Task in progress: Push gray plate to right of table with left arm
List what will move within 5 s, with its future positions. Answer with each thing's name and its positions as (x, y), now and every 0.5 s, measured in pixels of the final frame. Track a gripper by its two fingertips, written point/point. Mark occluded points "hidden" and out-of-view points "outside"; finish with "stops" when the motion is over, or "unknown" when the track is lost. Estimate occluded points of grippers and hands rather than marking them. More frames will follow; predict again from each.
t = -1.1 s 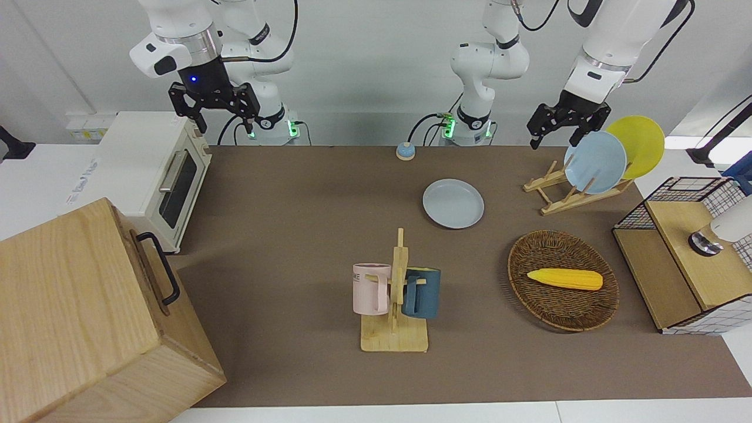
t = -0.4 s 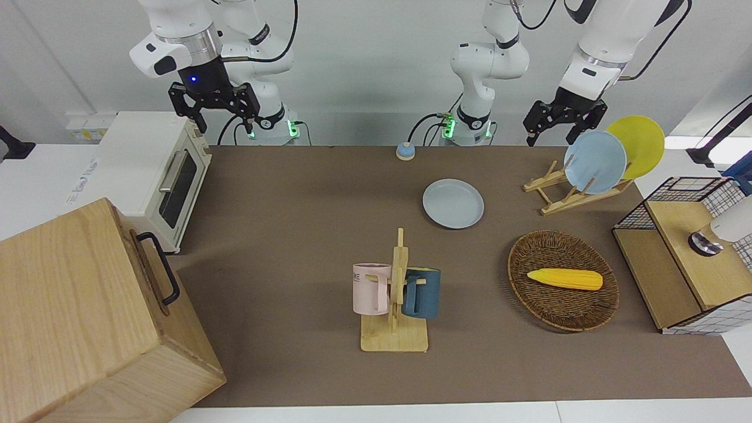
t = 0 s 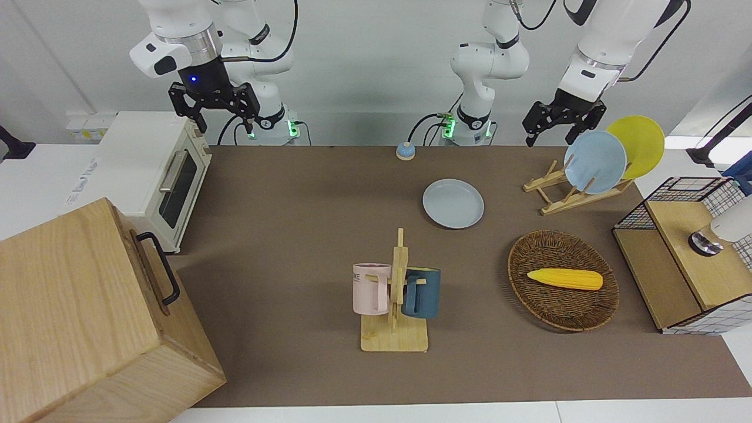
gray plate: (452, 203) (452, 203) (452, 203) (452, 203) (452, 203) (452, 203) (452, 203) (449, 204) (436, 205) (410, 202) (380, 199)
robot's left gripper: (530, 144)/(567, 142) (522, 158)/(555, 154) (495, 181)/(525, 179) (478, 194)/(504, 192) (473, 198)/(495, 197) (479, 200)/(483, 200) (481, 200)/(481, 200) (479, 200)/(480, 200) (464, 200)/(464, 200) (439, 198)/(440, 198) (408, 196)/(409, 196)

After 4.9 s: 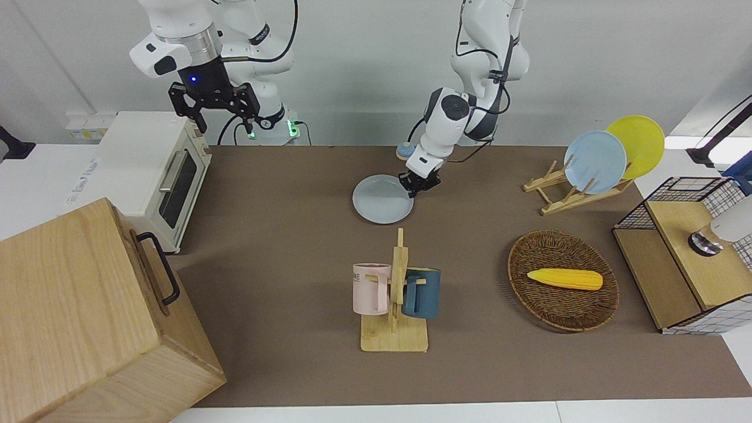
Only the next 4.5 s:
gray plate: (383, 199) (357, 200) (342, 201) (332, 201) stops
robot's left gripper: (411, 196)/(412, 196) (382, 196)/(383, 196) (370, 197)/(371, 197) (361, 198)/(362, 198) (359, 198)/(360, 198) (348, 197)/(369, 197) (373, 193)/(400, 192) (431, 181)/(460, 179) (492, 162)/(524, 160) (526, 141)/(563, 138)

